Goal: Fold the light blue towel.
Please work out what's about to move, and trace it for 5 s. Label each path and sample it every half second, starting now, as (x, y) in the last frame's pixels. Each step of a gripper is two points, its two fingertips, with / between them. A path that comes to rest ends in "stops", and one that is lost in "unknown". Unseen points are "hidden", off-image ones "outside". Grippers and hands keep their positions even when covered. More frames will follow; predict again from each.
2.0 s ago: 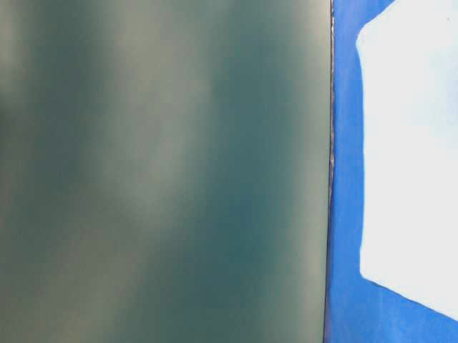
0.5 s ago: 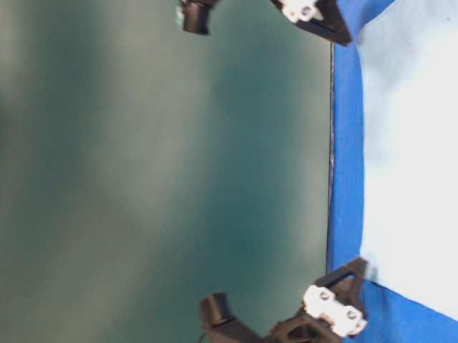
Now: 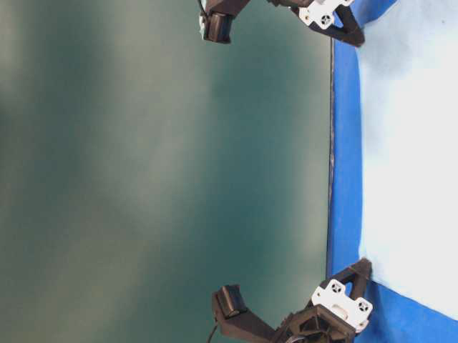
light blue towel: (414, 154) (409, 153) (401, 152) (412, 152) (431, 155) (436, 159) (436, 159) (436, 159) (436, 159) (434, 156) (428, 162)
left gripper: (369, 262)/(366, 260) (353, 257)/(349, 255) (339, 259)/(334, 256) (386, 283)/(380, 279) (441, 307)/(436, 302) (457, 323)/(451, 311) (445, 319)/(421, 293) (407, 291)/(378, 283) (422, 281)/(396, 278) (428, 269)/(423, 265) (403, 280)/(398, 277)
right gripper: (362, 41)/(359, 44) (348, 40)/(345, 43) (332, 33)/(329, 37) (341, 26)/(337, 30) outside outside outside outside outside outside outside

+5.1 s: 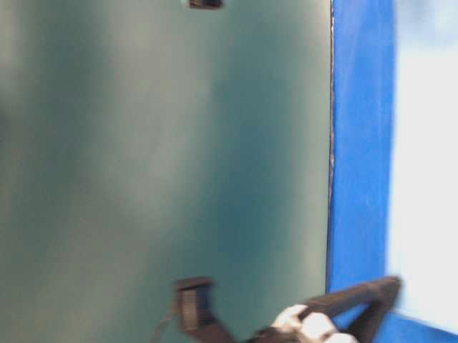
light blue towel: (427, 163) (378, 159) (355, 139) (350, 92) (344, 45) (352, 8) (389, 48) (407, 93) (408, 114) (411, 120) (411, 120)
left gripper: (399, 282)/(394, 279) (299, 270)/(294, 266) (271, 226)/(265, 222) outside outside outside outside (420, 93)/(403, 94) (432, 106)/(395, 120) (304, 191)/(291, 183) (261, 268)/(249, 257)
right gripper: outside outside (287, 3)/(283, 6) outside outside outside outside (306, 140)/(303, 145) (312, 139)/(309, 144) (289, 115)/(284, 119) (269, 41)/(259, 48)

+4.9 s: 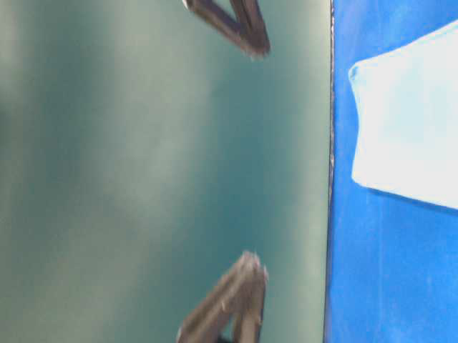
light blue towel: (411, 120) (411, 120) (411, 120) (411, 120) (411, 120) (410, 121) (398, 125) (401, 122) (430, 106) (436, 119) (437, 121)
left gripper: (261, 267)/(250, 255) (259, 272)/(248, 262) (278, 209)/(269, 206) (355, 181)/(350, 178) (376, 176)/(372, 174) (371, 177)/(368, 174) (343, 183)/(339, 180) (352, 181)/(347, 178) (455, 190)/(449, 186) (457, 210)/(457, 206) (457, 223)/(441, 208)
right gripper: (267, 49)/(258, 55) (276, 18)/(265, 27) (292, 34)/(287, 38) (355, 69)/(352, 74) (372, 82)/(369, 86) (368, 84)/(365, 88) (339, 86)/(335, 90) (352, 77)/(348, 82) (406, 34)/(401, 39) (452, 26)/(452, 32) (457, 17)/(439, 31)

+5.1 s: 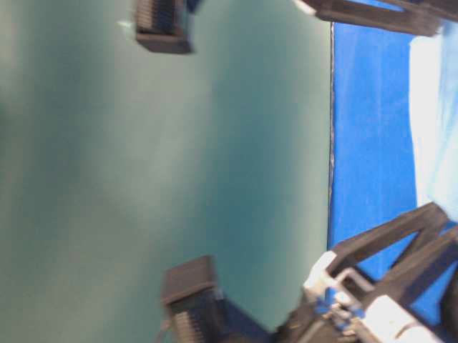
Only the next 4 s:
left gripper: (457, 224)/(439, 208) (307, 289)/(287, 262) outside outside outside outside outside outside outside
right gripper: (457, 16)/(436, 31) (304, 0)/(290, 7) outside outside outside outside outside outside outside

